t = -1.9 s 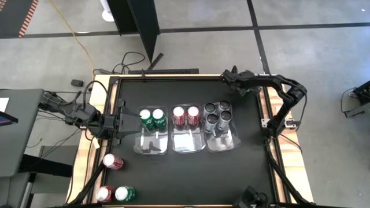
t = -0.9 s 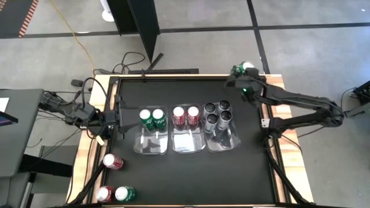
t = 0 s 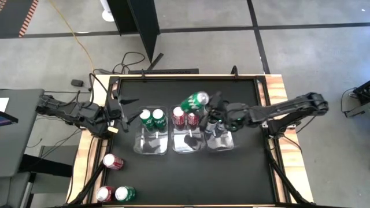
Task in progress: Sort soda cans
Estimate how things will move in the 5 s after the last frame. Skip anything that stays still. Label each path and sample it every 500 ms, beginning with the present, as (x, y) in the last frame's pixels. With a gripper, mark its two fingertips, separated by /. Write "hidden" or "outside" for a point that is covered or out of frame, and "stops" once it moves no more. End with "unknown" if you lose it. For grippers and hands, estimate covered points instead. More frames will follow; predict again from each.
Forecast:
green soda can: (195, 102) (164, 122) (155, 126) (150, 130) (148, 133) stops
left gripper: (139, 99)/(143, 112) (139, 99)/(143, 112) (136, 98)/(140, 109) (135, 98)/(139, 110) (136, 99)/(139, 112) (137, 104)/(139, 117) (138, 111)/(139, 123) (139, 114)/(139, 126) (139, 118)/(140, 129) stops
right gripper: (197, 109)/(196, 95) (166, 129)/(166, 116) (155, 134)/(157, 120) (149, 137)/(152, 124) (146, 140)/(150, 127) (145, 141)/(150, 128) (145, 141)/(150, 128) (145, 141)/(150, 128) (146, 141)/(150, 128) (145, 141)/(151, 129) (144, 139)/(154, 130)

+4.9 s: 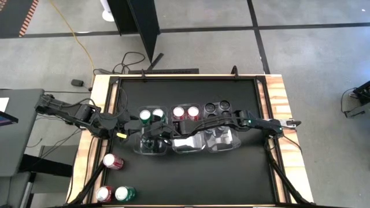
left gripper: (139, 118)/(140, 130) (139, 118)/(140, 130) (139, 118)/(140, 130) (139, 118)/(140, 130) (139, 118)/(140, 130) (139, 118)/(140, 130) (139, 118)/(140, 130) (139, 118)/(140, 130) (139, 118)/(140, 130) (139, 118)/(140, 130) (147, 123)/(145, 137)

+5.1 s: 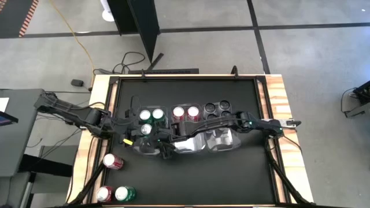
left gripper: (149, 125)/(146, 139) (154, 127)/(150, 140) (154, 127)/(150, 139) (154, 127)/(150, 138) (153, 127)/(149, 138) (152, 126)/(148, 138) (151, 126)/(148, 137) (150, 123)/(147, 136) (147, 121)/(145, 136) (146, 121)/(145, 136) (137, 129)/(140, 147)
right gripper: (142, 135)/(155, 130) (143, 134)/(157, 130) (143, 134)/(157, 130) (143, 134)/(156, 129) (143, 134)/(156, 128) (143, 135)/(155, 127) (143, 136)/(153, 125) (142, 137)/(154, 124) (140, 136)/(154, 124) (142, 141)/(156, 128) (155, 151)/(165, 143)

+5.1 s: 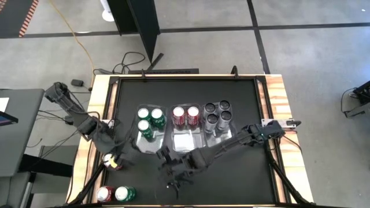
left gripper: (135, 131)/(139, 150) (133, 143)/(129, 158) (131, 153)/(124, 164) (132, 155)/(131, 169) (126, 172)/(122, 187) (123, 182)/(117, 197) (123, 185)/(116, 200) (123, 185)/(116, 200) (125, 185)/(119, 202) (125, 185)/(119, 202) (128, 185)/(122, 203)
right gripper: (158, 153)/(167, 147) (163, 153)/(172, 147) (167, 153)/(176, 148) (164, 154)/(174, 148) (160, 151)/(170, 145) (157, 148)/(167, 142) (156, 146)/(166, 140) stops

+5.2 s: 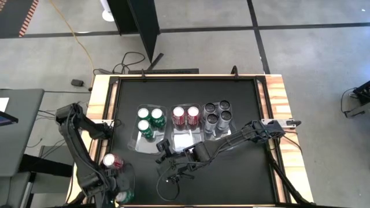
green soda can: (124, 195) (125, 195) (125, 194) (126, 189) (133, 167) (145, 143) (155, 129) (155, 131) stops
left gripper: (129, 185)/(123, 203) (132, 186)/(125, 203) (132, 187)/(126, 202) (133, 182)/(127, 196) (137, 161)/(136, 175) (147, 136)/(149, 150) (158, 123)/(157, 136) (159, 125)/(157, 138) stops
right gripper: (157, 144)/(167, 139) (157, 144)/(167, 138) (157, 144)/(167, 138) (158, 143)/(169, 137) (168, 138)/(179, 132) (186, 140)/(202, 132) (203, 151)/(227, 138) (206, 155)/(234, 144) (208, 159)/(239, 148) stops

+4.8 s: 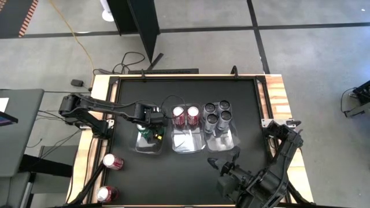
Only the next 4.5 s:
left gripper: (160, 127)/(158, 139) (160, 126)/(158, 139) (160, 125)/(158, 138) (160, 125)/(158, 138) (160, 125)/(158, 138) (160, 124)/(158, 138) (160, 123)/(158, 138) (160, 122)/(158, 139) (145, 116)/(143, 132) (131, 146)/(125, 162)

